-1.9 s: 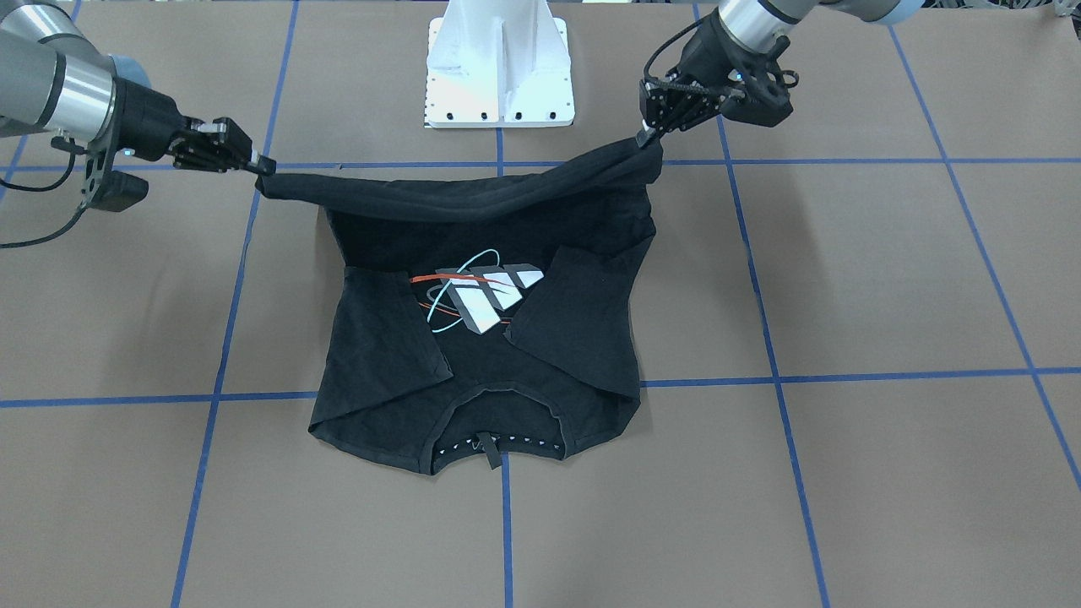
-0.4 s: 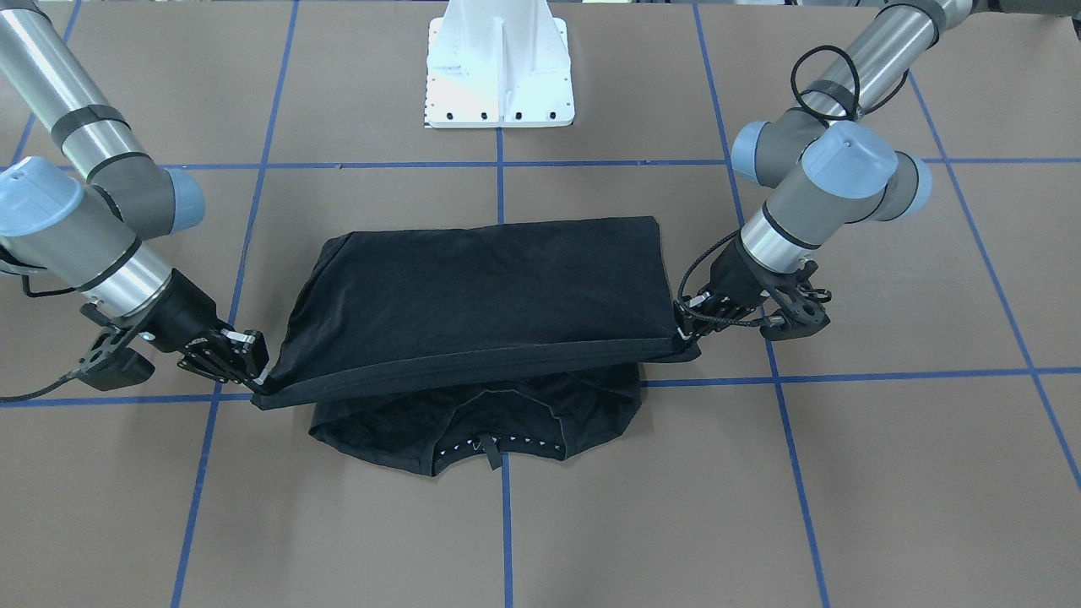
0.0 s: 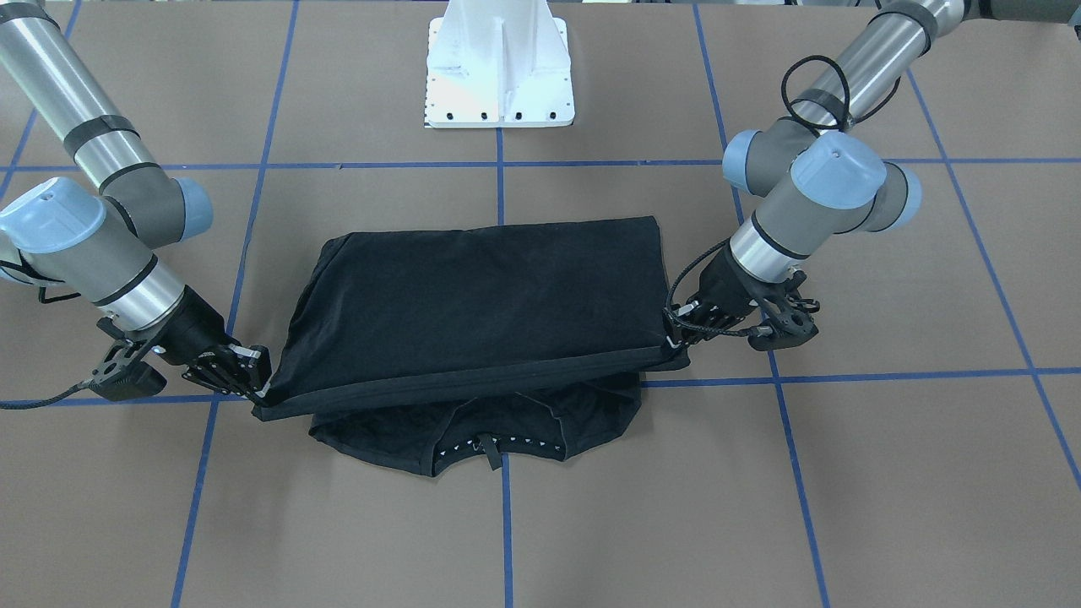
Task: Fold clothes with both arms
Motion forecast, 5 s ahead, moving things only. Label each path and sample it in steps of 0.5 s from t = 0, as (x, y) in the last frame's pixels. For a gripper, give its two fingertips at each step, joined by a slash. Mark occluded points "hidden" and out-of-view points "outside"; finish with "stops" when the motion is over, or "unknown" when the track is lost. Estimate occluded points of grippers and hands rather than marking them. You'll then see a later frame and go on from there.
robot's left gripper: (668, 355)/(667, 355) (670, 364)/(668, 364) (675, 370)/(674, 370) (675, 369)/(673, 369) (692, 366)/(662, 371) (721, 360)/(673, 365) (737, 348)/(690, 352) (752, 326)/(706, 327) (760, 299)/(716, 297) (765, 278)/(721, 274) (765, 274)/(721, 269)
robot's right gripper: (276, 405)/(274, 405) (283, 406)/(281, 406) (283, 407)/(281, 407) (284, 407)/(282, 407) (301, 407)/(273, 411) (313, 396)/(264, 404) (309, 379)/(261, 389) (299, 361)/(252, 371) (315, 296)/(270, 308) (347, 250)/(302, 258) (349, 244)/(303, 249)

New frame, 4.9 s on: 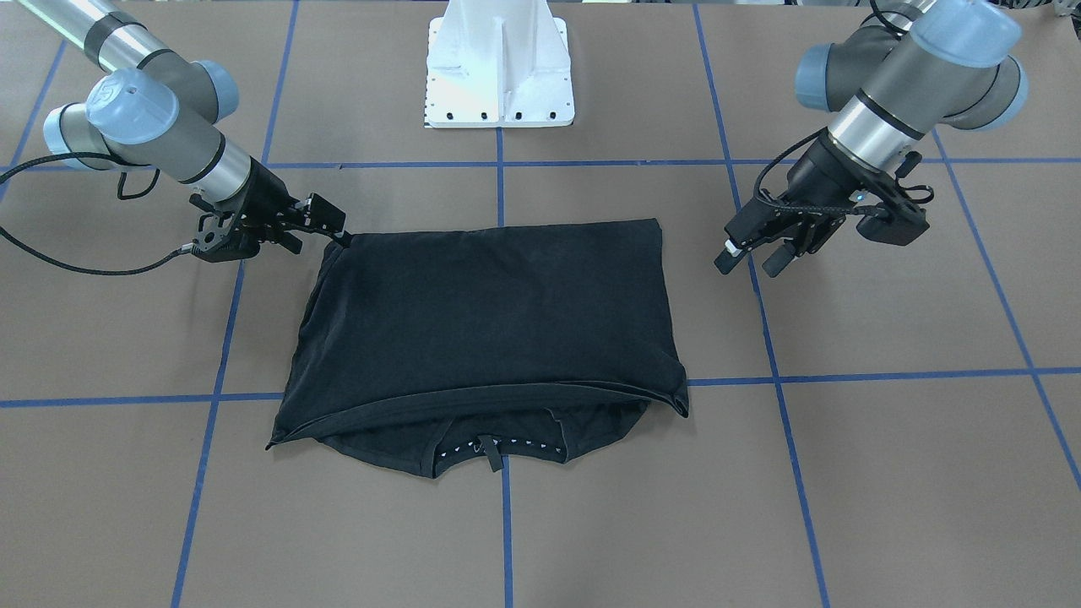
robot's right gripper: (349, 244)/(304, 249) (352, 241)/(311, 246) (360, 237)/(322, 241) (350, 235)/(338, 236) (345, 226)/(345, 226) (347, 225)/(347, 225) (356, 228)/(329, 231) (360, 239)/(314, 241) (359, 244)/(325, 246) (350, 242)/(343, 242) (350, 228)/(347, 228)

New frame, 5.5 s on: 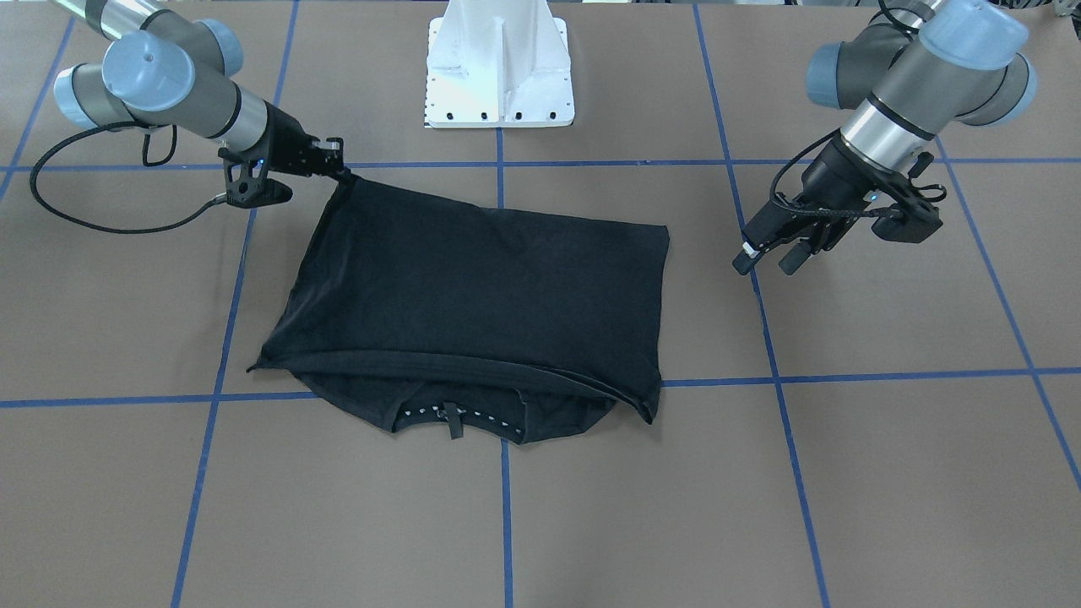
black t-shirt: (476, 309) (459, 260) (458, 227) stops
robot's left gripper: (781, 272)/(739, 270) (784, 271)/(741, 270) (786, 270)/(744, 268) (779, 263)/(736, 260) (724, 237)/(683, 235) (723, 222)/(684, 220) (671, 211)/(634, 212) (660, 227)/(623, 230) (663, 233)/(626, 237) stops
robot's right gripper: (350, 178)/(347, 179) (375, 99)/(372, 99) (406, 52)/(403, 52) (415, 66)/(384, 71) (374, 127)/(331, 135) (356, 157)/(315, 167) (356, 165)/(315, 175) stops

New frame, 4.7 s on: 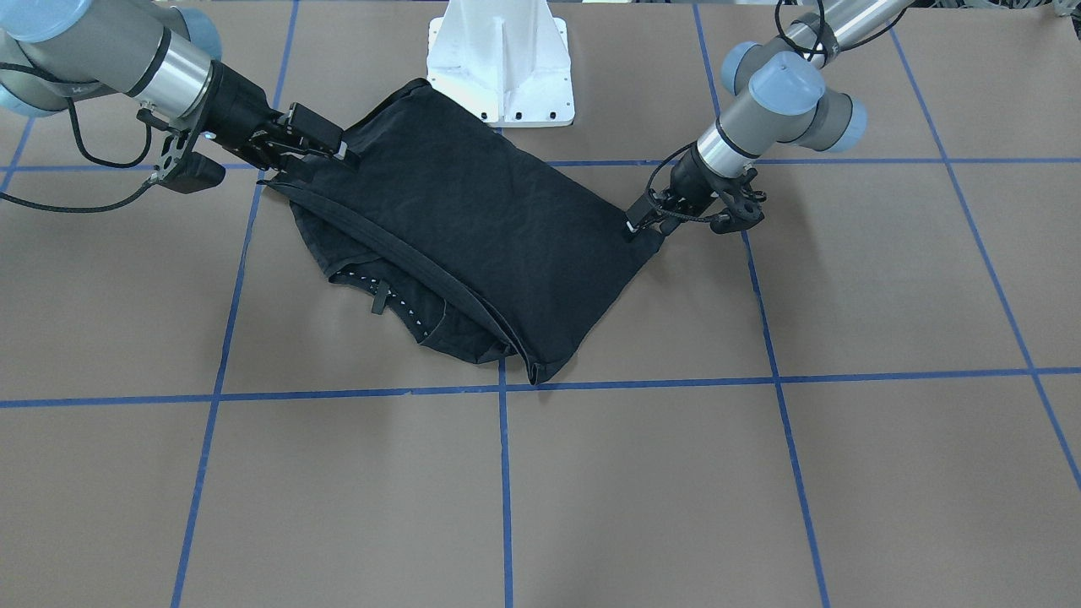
black t-shirt: (461, 231) (461, 231) (461, 231) (461, 231) (461, 231) (470, 236) (479, 241) (493, 272) (507, 303) (521, 332) (532, 347)
robot's left gripper: (660, 235)/(625, 240) (660, 238)/(625, 243) (661, 239)/(626, 244) (654, 240)/(625, 244) (645, 242)/(631, 244) (641, 242)/(640, 243) (660, 258)/(659, 259) (688, 295)/(687, 296) (677, 369)/(676, 370) (671, 426)/(669, 427) (667, 476)/(666, 476)

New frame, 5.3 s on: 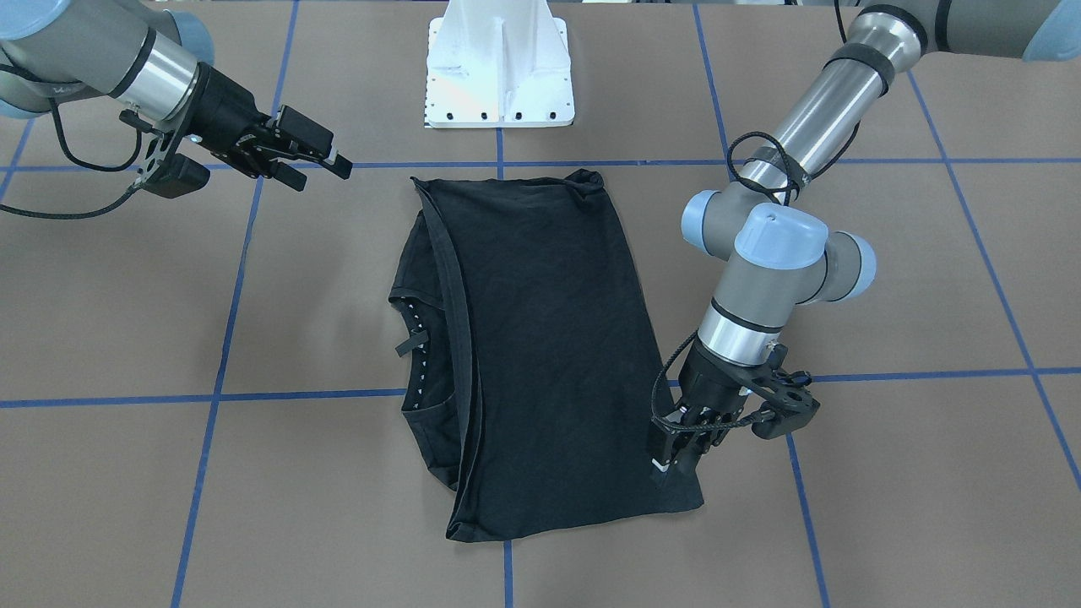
robot's left gripper: (681, 475)/(658, 483) (740, 463)/(686, 471) (777, 407)/(723, 402) (795, 369)/(744, 361) (801, 357)/(750, 349) (799, 355)/(749, 346) (796, 350)/(747, 341) (793, 347)/(744, 337) (792, 347)/(743, 337) (791, 345)/(741, 334) (788, 340)/(739, 328)
robot's right gripper: (349, 173)/(307, 185) (362, 200)/(317, 212) (403, 242)/(347, 251) (439, 236)/(381, 249) (447, 219)/(391, 231) (444, 215)/(390, 227) (439, 215)/(386, 226) (435, 216)/(382, 228) (427, 223)/(373, 235) (419, 226)/(364, 238) (440, 221)/(384, 235)

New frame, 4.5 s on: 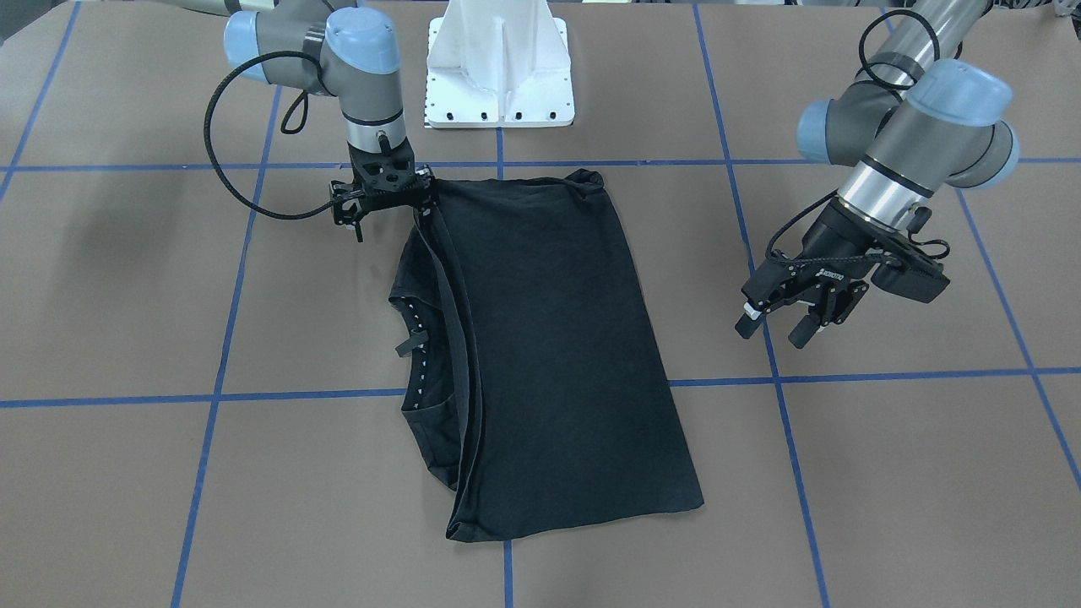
robot's right gripper: (418, 226)/(363, 238) (438, 221)/(381, 235) (469, 239)/(413, 253) (458, 247)/(404, 260) (456, 242)/(401, 255) (452, 221)/(399, 236) (451, 212)/(409, 225) (443, 212)/(418, 220) (436, 215)/(417, 221) (426, 223)/(408, 228) (420, 227)/(392, 234)

